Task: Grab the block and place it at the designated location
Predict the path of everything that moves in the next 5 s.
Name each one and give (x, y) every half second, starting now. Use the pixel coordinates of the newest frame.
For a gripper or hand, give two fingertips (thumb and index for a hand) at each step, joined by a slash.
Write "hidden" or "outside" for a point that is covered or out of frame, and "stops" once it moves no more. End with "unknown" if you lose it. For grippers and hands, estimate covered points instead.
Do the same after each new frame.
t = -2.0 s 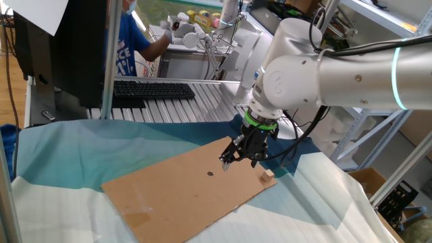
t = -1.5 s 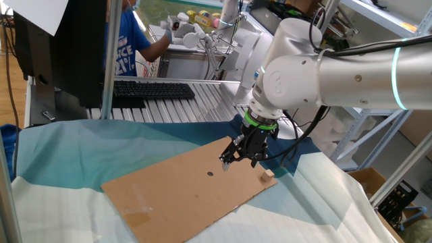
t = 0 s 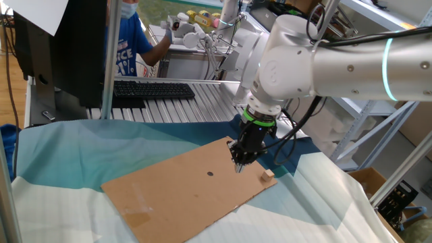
robot gripper: (237, 172)/(239, 171) (238, 173)/(240, 172) (238, 173)/(240, 172) (239, 165)/(241, 165) (246, 159)/(248, 159) (252, 155)/(255, 154) (259, 158)/(262, 157) stops
operator's gloved hand: (173, 30)/(177, 24) (173, 30)/(177, 24) (174, 30)/(177, 24) (177, 29)/(180, 23) (182, 28)/(186, 22) (188, 28)/(191, 22) (191, 30)/(194, 24) (191, 30)/(194, 24) (184, 26)/(187, 20) (165, 19)/(167, 12) (159, 18)/(161, 11)

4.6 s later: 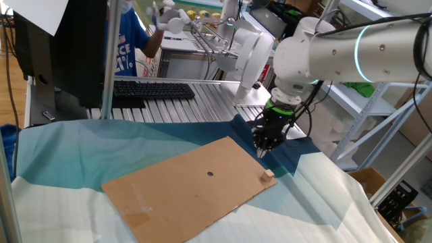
robot gripper: (259, 157)/(261, 157) (259, 157)/(261, 157) (260, 156)/(263, 157) (268, 154)/(272, 154) (280, 156)/(283, 156) (285, 157)/(288, 157) (284, 158)/(287, 158) (281, 160)/(285, 160) (278, 162)/(281, 162) (275, 166)/(278, 166) (273, 167)/(277, 167)
operator's gloved hand: (160, 17)/(162, 10) (159, 18)/(161, 11) (161, 18)/(163, 11) (171, 21)/(175, 14) (178, 24)/(182, 18) (181, 26)/(185, 20) (181, 26)/(185, 20) (179, 28)/(183, 22) (176, 29)/(180, 23) (175, 30)/(179, 23) (176, 23)/(180, 17)

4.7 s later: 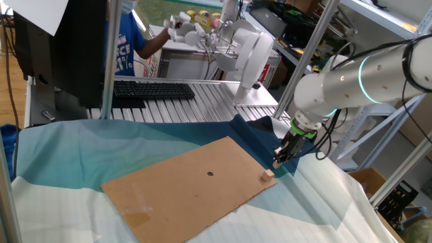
robot gripper: (274, 167)/(277, 167) (273, 167)/(276, 167) (273, 167)/(277, 167) (273, 167)/(277, 167) (269, 169)/(272, 169) (266, 170)/(269, 171) (264, 171)/(271, 171) (263, 173)/(272, 172) (263, 175)/(272, 173) stops
operator's gloved hand: (175, 30)/(179, 24) (177, 19)/(181, 12) (182, 11)/(186, 5) (182, 11)/(186, 5) (178, 13)/(182, 7) (178, 14)/(182, 8) (178, 15)/(182, 9) (178, 16)/(182, 9) (178, 17)/(182, 11) stops

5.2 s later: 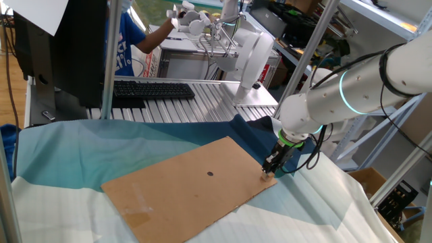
small wooden block: (267, 175) (269, 175) (271, 175) (275, 174) (276, 173) (276, 173) (276, 173) (276, 170) (274, 168) (270, 167) (268, 166)
robot gripper: (264, 178)/(271, 174) (266, 177)/(272, 173) (267, 176)/(275, 173) (271, 174)/(279, 172) (272, 174)/(279, 172) (272, 174)/(279, 172) (272, 174)/(279, 173) (272, 171)/(279, 170) (270, 168)/(278, 167) (265, 166)/(274, 166) (263, 165)/(272, 166)
operator's gloved hand: (178, 20)/(182, 14) (178, 19)/(183, 13) (180, 17)/(184, 11) (181, 15)/(185, 9) (170, 22)/(175, 16) (168, 30)/(173, 24) (166, 40)/(170, 34) (164, 39)/(168, 33) (162, 36)/(166, 30) (157, 35)/(161, 29) (157, 34)/(161, 28)

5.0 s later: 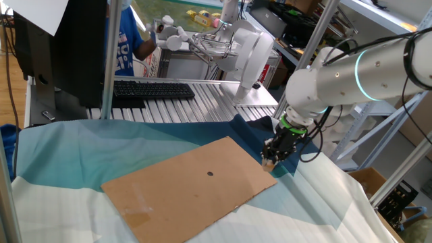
small wooden block: (268, 166) (268, 166) (268, 165) (268, 165) (267, 165) (261, 162) (249, 157) (242, 153) (240, 149) stops
robot gripper: (263, 165)/(272, 166) (263, 165)/(272, 166) (263, 164)/(273, 166) (263, 163)/(272, 166) (263, 163)/(272, 165) (256, 160)/(265, 162) (245, 154)/(254, 158) (237, 150)/(248, 153) (235, 147)/(245, 149) stops
operator's gloved hand: (157, 34)/(161, 28) (160, 36)/(164, 30) (177, 45)/(181, 38) (176, 45)/(180, 39) (176, 46)/(179, 40) (171, 45)/(174, 38) (163, 44)/(167, 36) (158, 40)/(162, 33) (159, 39)/(163, 32) (164, 44)/(167, 38) (175, 50)/(179, 44)

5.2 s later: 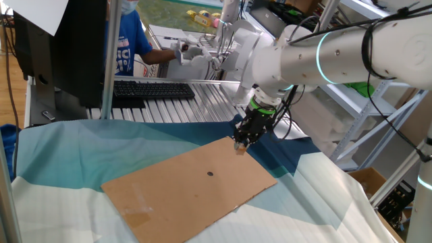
small wooden block: (240, 149) (236, 147) (232, 144) (221, 138) (218, 139) (219, 142) stops
robot gripper: (236, 148)/(244, 148) (232, 146)/(240, 146) (228, 143)/(236, 144) (217, 137)/(226, 139) (213, 138)/(223, 139) (214, 142)/(223, 142) stops
operator's gloved hand: (181, 53)/(186, 47) (177, 51)/(181, 44) (173, 48)/(177, 42) (167, 46)/(171, 40) (166, 46)/(170, 40) (166, 48)/(170, 42) (166, 46)/(170, 40) (169, 32)/(173, 24) (173, 25)/(176, 17) (176, 21)/(180, 15) (178, 20)/(182, 13)

